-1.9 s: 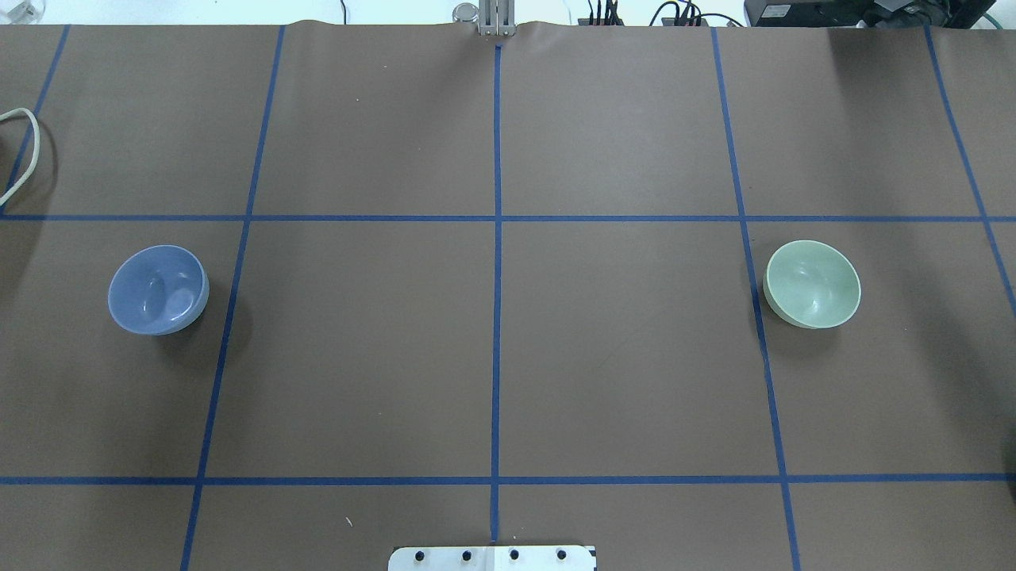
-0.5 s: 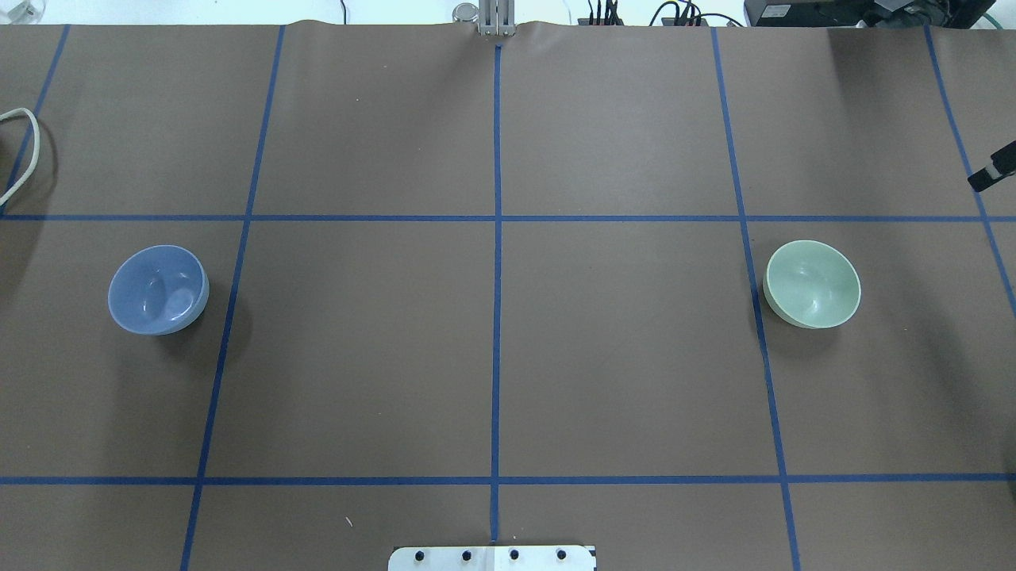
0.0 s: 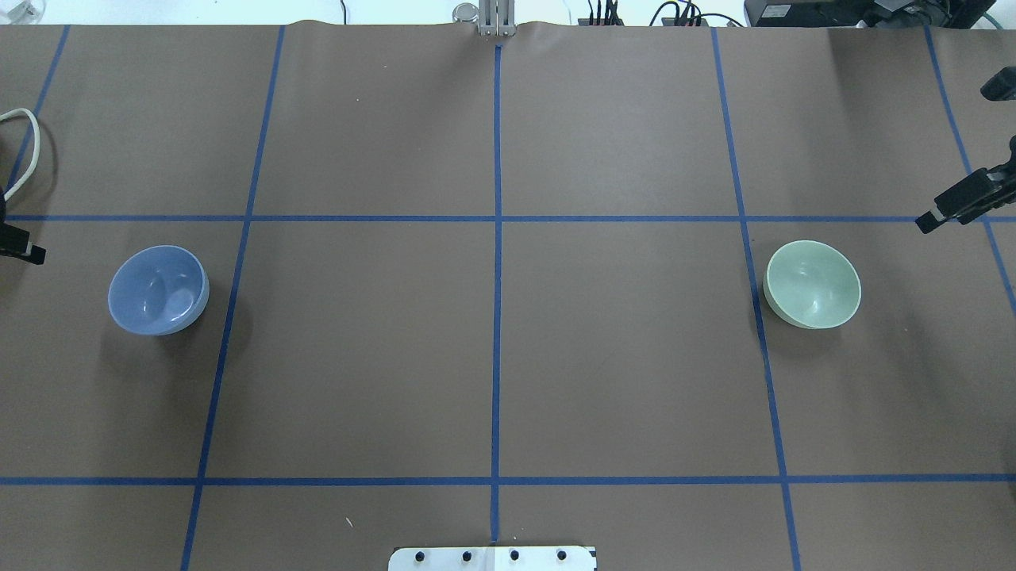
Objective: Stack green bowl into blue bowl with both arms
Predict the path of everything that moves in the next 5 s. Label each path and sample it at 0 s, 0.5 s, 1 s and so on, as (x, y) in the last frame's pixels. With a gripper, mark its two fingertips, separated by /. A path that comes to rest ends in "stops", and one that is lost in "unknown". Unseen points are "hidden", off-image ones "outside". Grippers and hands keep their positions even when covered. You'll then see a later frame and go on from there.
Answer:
blue bowl: (159, 290) (159, 290) (159, 290) (159, 290) (159, 290) (165, 289) (174, 287) (202, 266) (229, 245) (271, 229) (418, 245)
green bowl: (811, 285) (811, 285) (811, 285) (811, 285) (810, 285) (802, 283) (795, 280) (785, 264) (776, 248) (760, 233) (689, 218)
robot's left gripper: outside/(38, 257) (30, 263)/(86, 257) (63, 271)/(118, 264) (83, 279)/(131, 272) (97, 286)/(135, 281) (110, 288)/(134, 284) (129, 286)/(134, 285) (134, 284)/(136, 284) (155, 269)/(157, 269) (244, 244)/(246, 242) (369, 264)/(372, 262)
robot's right gripper: (922, 227)/(959, 218) (869, 242)/(906, 233) (843, 254)/(879, 246) (828, 266)/(859, 258) (812, 275)/(842, 265) (819, 275)/(832, 271) (824, 272)/(826, 272) (824, 269)/(826, 268) (820, 254)/(822, 253) (783, 218)/(785, 217) (722, 216)/(725, 216)

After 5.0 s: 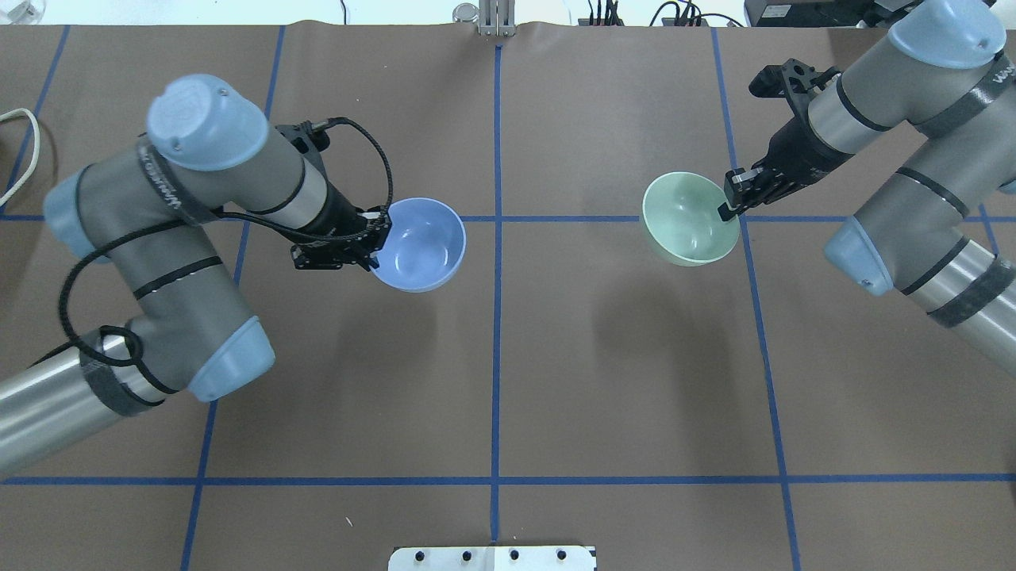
blue bowl: (416, 244) (478, 262) (493, 275) stops
green bowl: (691, 219) (660, 209) (604, 208) (555, 220) (520, 248) (507, 268) stops
robot's left gripper: (366, 263)/(368, 262) (440, 285)/(442, 284) (455, 294)/(457, 292) (419, 286)/(450, 276) (337, 256)/(389, 245) (286, 244)/(338, 238) stops
robot's right gripper: (724, 216)/(726, 215) (689, 205)/(691, 205) (640, 206)/(643, 206) (604, 217)/(607, 217) (566, 247)/(569, 246) (547, 268)/(550, 267) (542, 270)/(545, 270) (543, 265)/(546, 264) (543, 260)/(546, 260) (541, 259)/(543, 258) (530, 260)/(554, 256)

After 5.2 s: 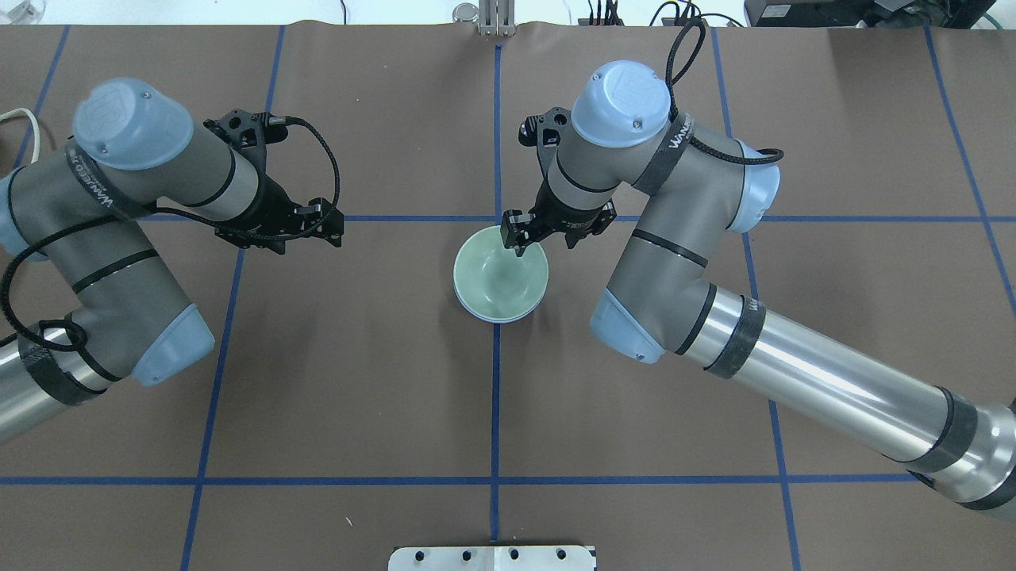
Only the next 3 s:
robot's left gripper: (284, 247)/(336, 241) (225, 210)/(279, 206) (46, 207)/(105, 215) outside outside outside outside
robot's right gripper: (523, 251)/(565, 244) (594, 170)/(654, 170) (697, 142)/(758, 144) (872, 196)/(936, 191) (1008, 233)/outside outside outside

